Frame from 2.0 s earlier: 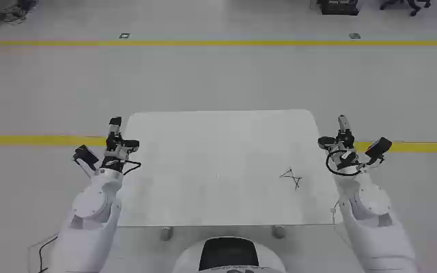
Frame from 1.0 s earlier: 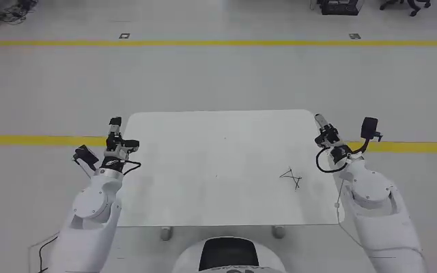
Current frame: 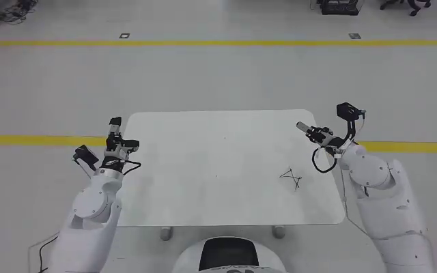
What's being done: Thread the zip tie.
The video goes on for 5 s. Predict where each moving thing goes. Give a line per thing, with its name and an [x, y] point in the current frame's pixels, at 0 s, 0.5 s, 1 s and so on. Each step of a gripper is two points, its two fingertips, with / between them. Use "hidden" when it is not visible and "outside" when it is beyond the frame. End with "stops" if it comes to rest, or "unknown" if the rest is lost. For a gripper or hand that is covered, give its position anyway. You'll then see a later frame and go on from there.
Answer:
robot's right gripper: [297, 123]/[322, 133] [289, 142]/[325, 138] [288, 145]/[324, 137] [281, 155]/[313, 142] [280, 163]/[310, 149] [279, 171]/[308, 156] [278, 175]/[307, 163] [279, 176]/[308, 165] [280, 174]/[310, 165] [283, 175]/[311, 167] [285, 176]/[302, 172]

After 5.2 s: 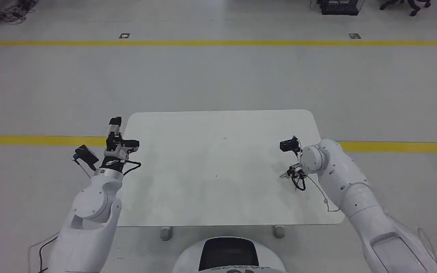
black zip tie: [294, 177] [294, 177] [294, 177] [294, 177] [294, 177] [294, 177] [293, 177] [296, 172] [300, 168] [295, 165] [286, 162]
robot's right gripper: [285, 176]/[300, 173] [286, 177]/[298, 174] [286, 179]/[297, 176] [288, 180]/[297, 177] [290, 179]/[294, 178] [290, 178]/[295, 177] [293, 179]/[293, 179] [296, 173]/[296, 173] [300, 169]/[300, 169] [299, 165]/[299, 165] [286, 154]/[286, 154]

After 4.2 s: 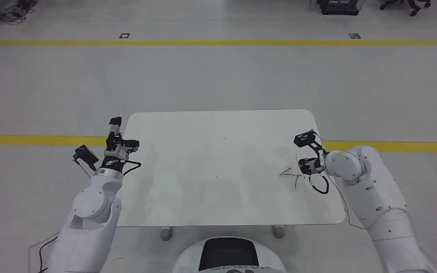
black zip tie: [300, 167] [291, 164] [282, 161] [273, 158] [269, 156] [265, 154] [262, 150] [260, 147] [259, 151] [255, 155] [249, 158]
robot's left gripper: [133, 142]/[116, 119] [133, 142]/[116, 119] [133, 142]/[116, 119] [133, 142]/[116, 119] [133, 142]/[116, 119] [133, 142]/[116, 119] [133, 142]/[116, 119] [133, 143]/[117, 119] [169, 154]/[183, 132] [186, 161]/[201, 139] [200, 165]/[212, 141]
robot's right gripper: [299, 167]/[300, 167] [299, 164]/[299, 164] [272, 158]/[272, 157] [266, 159]/[266, 159] [255, 155]/[255, 155] [257, 155]/[257, 155] [257, 148]/[257, 147] [254, 146]/[254, 146] [254, 152]/[254, 151] [248, 155]/[248, 155] [244, 158]/[244, 157]

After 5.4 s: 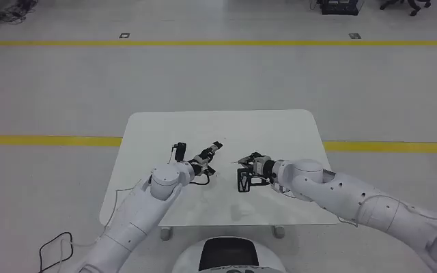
black zip tie: [244, 161] [244, 162] [243, 162] [243, 162] [243, 162] [242, 162] [236, 163] [229, 163] [223, 164] [220, 166] [218, 167]
robot's left gripper: [209, 169]/[219, 143] [218, 171]/[224, 143] [222, 174]/[228, 144] [226, 168]/[230, 151] [230, 166]/[232, 157] [232, 162]/[232, 161] [232, 162]/[232, 162] [227, 161]/[227, 161] [220, 163]/[220, 162] [213, 161]/[213, 161] [213, 166]/[213, 166]
robot's right gripper: [241, 161]/[240, 160] [239, 162]/[239, 162] [240, 162]/[240, 161] [241, 161]/[241, 161] [241, 161]/[241, 161] [241, 162]/[241, 161] [240, 162]/[239, 162] [246, 170]/[246, 149] [247, 178]/[251, 142] [244, 174]/[259, 142] [239, 179]/[254, 148]

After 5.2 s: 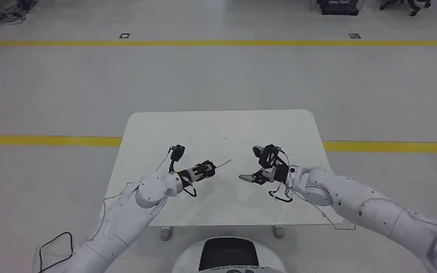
black zip tie: [218, 167] [218, 167] [218, 167] [218, 167] [218, 167] [218, 167] [218, 167] [224, 171] [228, 177] [230, 180] [231, 184]
robot's left gripper: [213, 166]/[213, 166] [213, 166]/[213, 166] [213, 166]/[213, 166] [213, 166]/[213, 166] [213, 166]/[213, 166] [213, 166]/[213, 166] [213, 166]/[213, 166] [217, 169]/[217, 169] [221, 175]/[221, 175] [221, 177]/[221, 177] [224, 182]/[224, 182]
robot's right gripper: [239, 179]/[254, 148] [239, 179]/[255, 149] [232, 179]/[248, 163] [235, 175]/[252, 161] [239, 168]/[254, 164] [256, 152]/[258, 163] [270, 157]/[260, 171] [258, 166]/[255, 183] [257, 165]/[253, 186] [253, 172]/[251, 191] [253, 173]/[250, 191]

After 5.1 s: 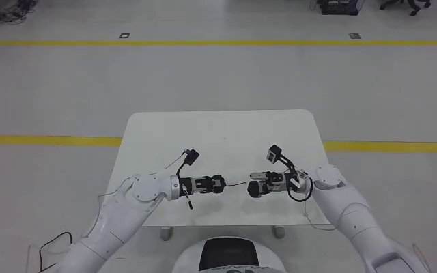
robot's left gripper: [224, 183]/[224, 183] [224, 184]/[225, 184] [224, 184]/[225, 184] [225, 185]/[225, 185] [225, 186]/[225, 186] [225, 185]/[225, 185] [214, 186]/[225, 175] [216, 187]/[226, 172] [222, 187]/[229, 169] [224, 189]/[230, 168] [224, 190]/[231, 169]
robot's right gripper: [252, 174]/[249, 191] [246, 180]/[245, 188] [245, 185]/[245, 186] [245, 185]/[245, 185] [245, 185]/[245, 186] [244, 185]/[244, 185] [244, 184]/[244, 184] [243, 183]/[242, 183] [241, 183]/[241, 183] stops

